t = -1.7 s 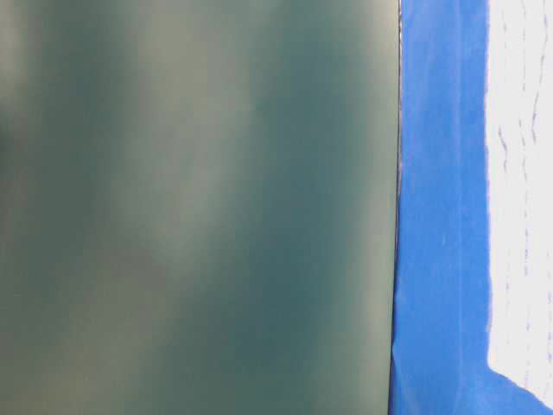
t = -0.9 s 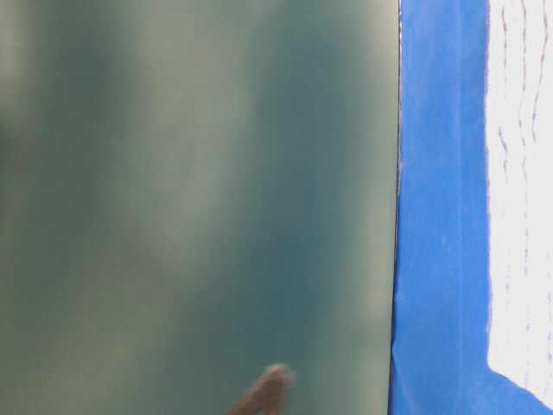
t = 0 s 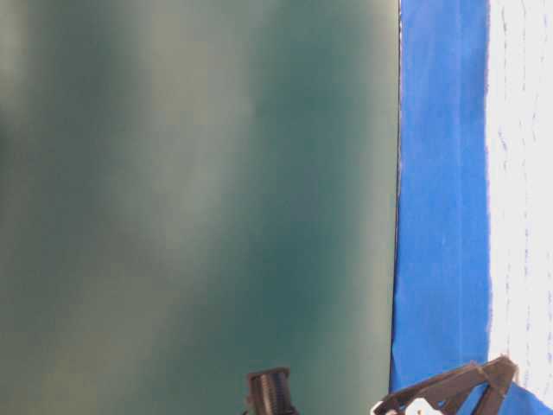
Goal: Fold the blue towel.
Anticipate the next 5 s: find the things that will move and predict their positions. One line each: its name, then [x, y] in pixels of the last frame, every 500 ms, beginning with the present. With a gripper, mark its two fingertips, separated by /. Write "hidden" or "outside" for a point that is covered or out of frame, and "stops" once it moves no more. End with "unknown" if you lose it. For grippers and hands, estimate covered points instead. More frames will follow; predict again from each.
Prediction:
white towel with blue stripes: [522, 195] [521, 195] [519, 195] [508, 200] [505, 214] [531, 281] [551, 382] hidden hidden hidden hidden
left gripper: [512, 363]/[477, 364] [507, 355]/[489, 354] [497, 351]/[493, 347] [471, 359]/[465, 355] [461, 375]/[455, 371] [497, 409]/[491, 406] outside outside [518, 412]/[513, 408] [504, 403]/[499, 398] [545, 411]/[544, 407]

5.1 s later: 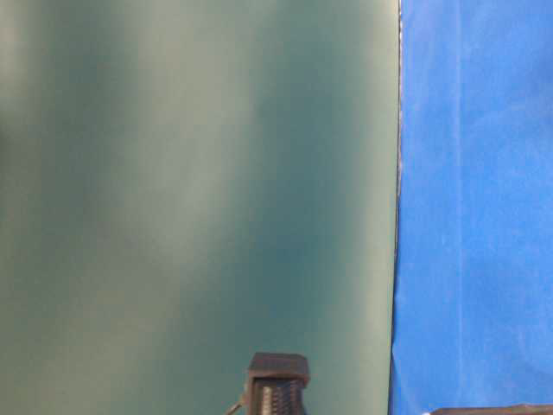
white towel with blue stripes: hidden hidden hidden [504, 215] [463, 209] [454, 182] [454, 47] [436, 45] [428, 24] [456, 84] [484, 145]
left gripper: [551, 413]/[551, 409] outside outside outside [391, 413]/[385, 410] [394, 342]/[385, 333] [418, 41]/[407, 32] [393, 0]/[385, 0] outside outside [551, 177]/[551, 169]
right gripper: outside outside outside outside outside outside [309, 80]/[313, 75] [333, 97]/[336, 93] outside outside [349, 188]/[353, 183]

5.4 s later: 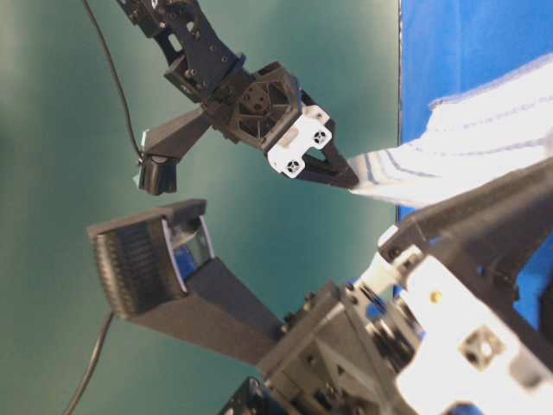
white towel with blue stripes: [484, 149] [496, 166] [496, 166] [496, 166] [496, 166] [496, 166] [496, 166] [494, 166] [487, 165] [482, 163] [506, 150]
left gripper: [551, 177]/[551, 164] [472, 291]/[464, 266] [335, 337]/[328, 329] [353, 285]/[346, 279] [391, 245]/[384, 241] [444, 228]/[438, 224] [450, 228]/[446, 223] [444, 231]/[440, 227] [431, 232]/[426, 227] [425, 233]/[419, 228] [495, 247]/[486, 240]
right gripper: [354, 186]/[358, 181] [332, 130]/[340, 123] [309, 44]/[322, 35] [334, 71]/[343, 65] [377, 99]/[382, 94] [433, 122]/[438, 115] [447, 123]/[452, 116] [439, 124]/[444, 118] [424, 117]/[429, 112] [421, 103]/[427, 98] [474, 56]/[481, 49]

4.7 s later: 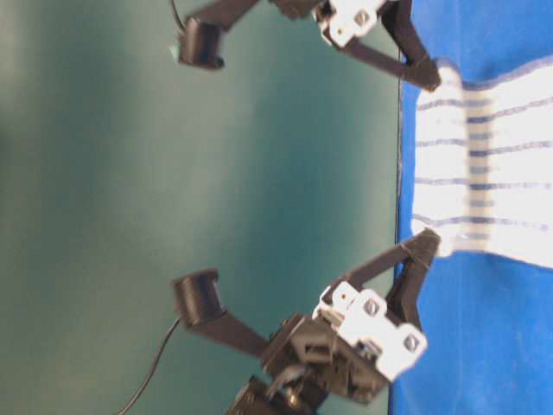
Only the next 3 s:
white towel with blue stripes: [486, 162] [519, 143] [536, 158] stops
left gripper: [437, 238]/[430, 232] [530, 254]/[521, 246] [551, 290]/[551, 281] [551, 334]/[551, 313] [529, 365]/[488, 325] outside outside
right gripper: [433, 89]/[439, 83] [500, 36]/[507, 27] [551, 22]/[551, 13] [550, 16]/[551, 0] [455, 43]/[489, 10] outside outside

